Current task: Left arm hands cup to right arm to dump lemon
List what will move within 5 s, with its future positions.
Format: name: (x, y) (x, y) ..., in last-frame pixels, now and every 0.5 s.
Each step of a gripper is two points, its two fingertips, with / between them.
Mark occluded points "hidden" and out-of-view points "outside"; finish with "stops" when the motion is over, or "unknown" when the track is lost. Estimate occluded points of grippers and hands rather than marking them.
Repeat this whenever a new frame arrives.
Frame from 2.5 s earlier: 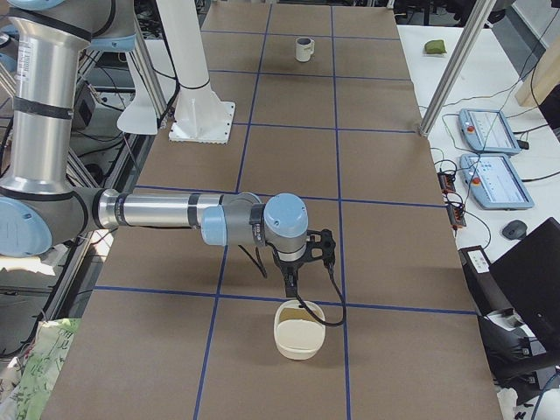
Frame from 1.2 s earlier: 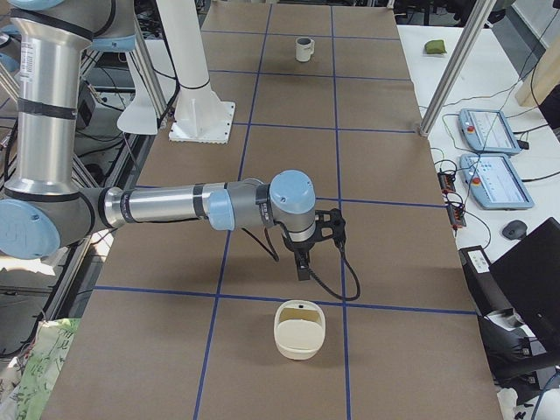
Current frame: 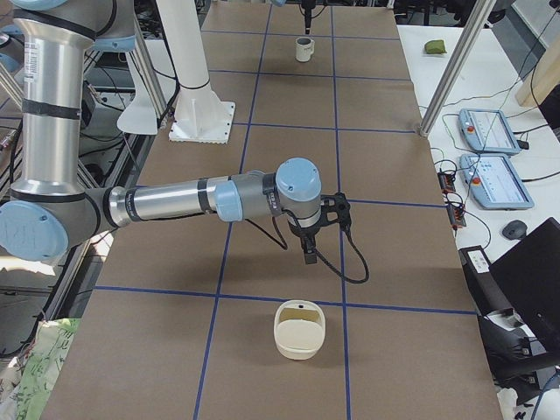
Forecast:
white mug: (304, 50) (304, 50) (303, 49) (302, 49) (318, 40) (333, 35) (346, 47) (360, 59) (364, 69) (362, 78) (359, 86)
robot's left gripper: (307, 31)/(307, 38) (302, 38)/(302, 45) (301, 43)/(301, 49) (301, 46)/(301, 47) (314, 35)/(314, 35) (329, 31)/(330, 31) (338, 45)/(338, 45) (354, 55)/(355, 55) (364, 63)/(365, 64) (364, 70)/(364, 70) (355, 79)/(356, 80)
robot's right gripper: (306, 228)/(311, 258) (307, 227)/(312, 257) (307, 227)/(313, 257) (307, 224)/(312, 254) (313, 214)/(321, 244) (332, 189)/(345, 215) (354, 139)/(366, 159) (347, 109)/(357, 125) (330, 96)/(338, 109) (321, 96)/(327, 108) (322, 95)/(327, 106)

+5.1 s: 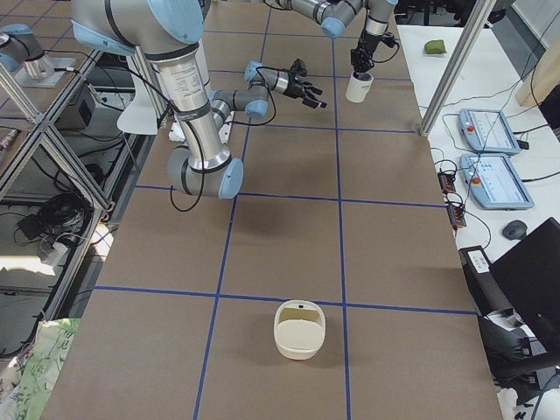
white mug: (359, 87) (355, 90) (352, 92) (348, 94) (343, 95) (339, 95) (337, 95) (335, 96) (332, 97) (329, 98) (326, 99)
robot's left gripper: (354, 81)/(354, 81) (348, 86)/(348, 87) (346, 87)/(347, 87) (344, 86)/(345, 87) (338, 88)/(338, 89) (334, 88)/(335, 89) (333, 88)/(333, 89) (331, 89)/(332, 90) (328, 89)/(328, 90) (325, 91)/(325, 92) (321, 92)/(321, 92)

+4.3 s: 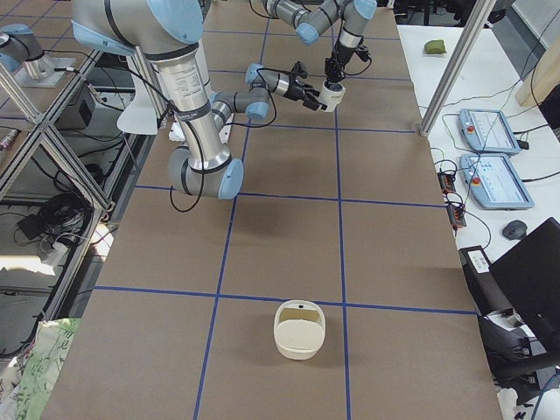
white mug: (331, 97) (328, 98) (326, 99) (326, 98) (328, 104) (335, 120) (333, 150) (318, 187) (304, 221) (304, 242) (304, 264)
robot's left gripper: (326, 90)/(327, 91) (322, 92)/(323, 92) (321, 92)/(321, 92) (319, 87)/(322, 91) (326, 72)/(335, 83) (341, 60)/(350, 70) (342, 57)/(351, 66) (340, 55)/(349, 65) (338, 54)/(346, 63) stops
robot's right gripper: (323, 97)/(327, 109) (323, 97)/(327, 109) (323, 97)/(327, 109) (324, 98)/(327, 108) (326, 100)/(330, 110) (333, 118)/(338, 130) (334, 147)/(340, 162) (312, 182)/(319, 202) (296, 220)/(303, 244) (293, 242)/(297, 270) (297, 256)/(295, 284)

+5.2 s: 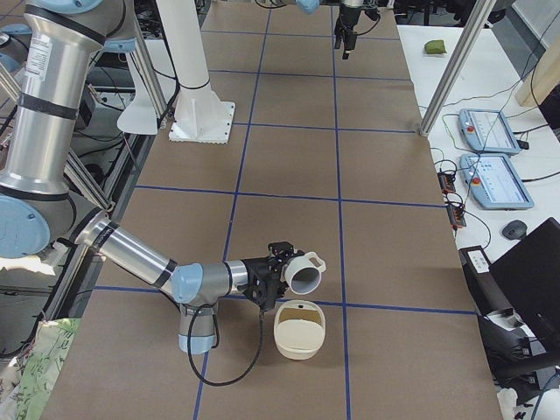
white mug: (304, 274) (308, 275) (312, 277) (317, 278) (315, 277) (313, 275) (314, 273) (316, 268) (317, 264) (314, 260) (312, 256)
robot's right gripper: (304, 254)/(299, 281) (318, 256)/(307, 276) (323, 267)/(308, 278) (330, 271)/(313, 275) (324, 277)/(307, 273) (321, 277)/(304, 269) (329, 271)/(312, 262) (331, 269)/(314, 256) (332, 269)/(315, 250) (328, 278)/(312, 257) (324, 270)/(308, 253)

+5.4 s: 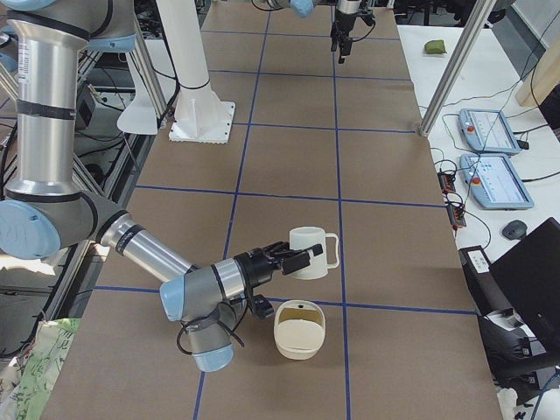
white mug: (310, 253) (313, 251) (317, 248) (321, 246) (345, 229) (358, 206) (364, 180) (363, 156) (353, 133) (345, 116) (340, 107)
robot's left gripper: (334, 54)/(341, 65) (334, 55)/(340, 66) (334, 55)/(340, 66) (334, 55)/(340, 65) (333, 54)/(340, 65) (331, 53)/(338, 63) (329, 53)/(335, 63) (334, 62)/(342, 70) (340, 75)/(350, 80) stops
robot's right gripper: (323, 247)/(307, 242) (317, 225)/(308, 240) (305, 221)/(305, 247) (314, 229)/(319, 259) (332, 223)/(341, 250) (357, 204)/(371, 224) (361, 183)/(378, 194) (357, 157)/(373, 163) (349, 134)/(362, 139) (340, 117)/(349, 121) (334, 103)/(342, 109)

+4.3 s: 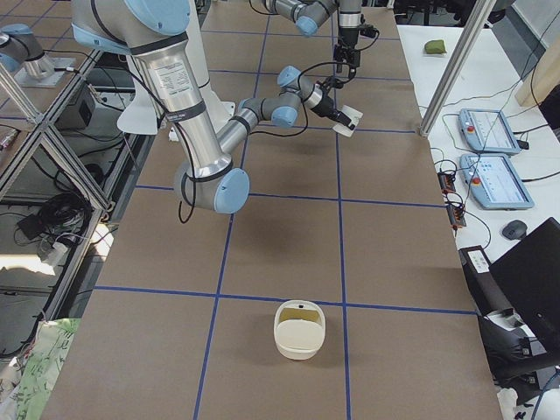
white mug: (347, 121) (342, 112) (337, 102) (334, 98) (334, 98) (334, 98) (334, 97) (345, 90) (360, 78) (369, 67) (351, 57)
robot's left gripper: (340, 75)/(351, 80) (342, 77)/(353, 81) (339, 78)/(350, 81) (335, 81)/(345, 85) (332, 85)/(340, 89) (331, 90)/(335, 92) (332, 91)/(334, 92) (334, 89)/(335, 89) (351, 76)/(352, 76) (371, 61)/(372, 62) (364, 47)/(364, 47)
robot's right gripper: (343, 125)/(354, 129) (337, 107)/(345, 112) (333, 102)/(340, 108) (333, 101)/(340, 106) (332, 100)/(340, 106) (332, 100)/(340, 106) (332, 100)/(340, 106) (331, 103)/(339, 109) (331, 102)/(339, 108) (338, 97)/(347, 105) (358, 110)/(369, 124)

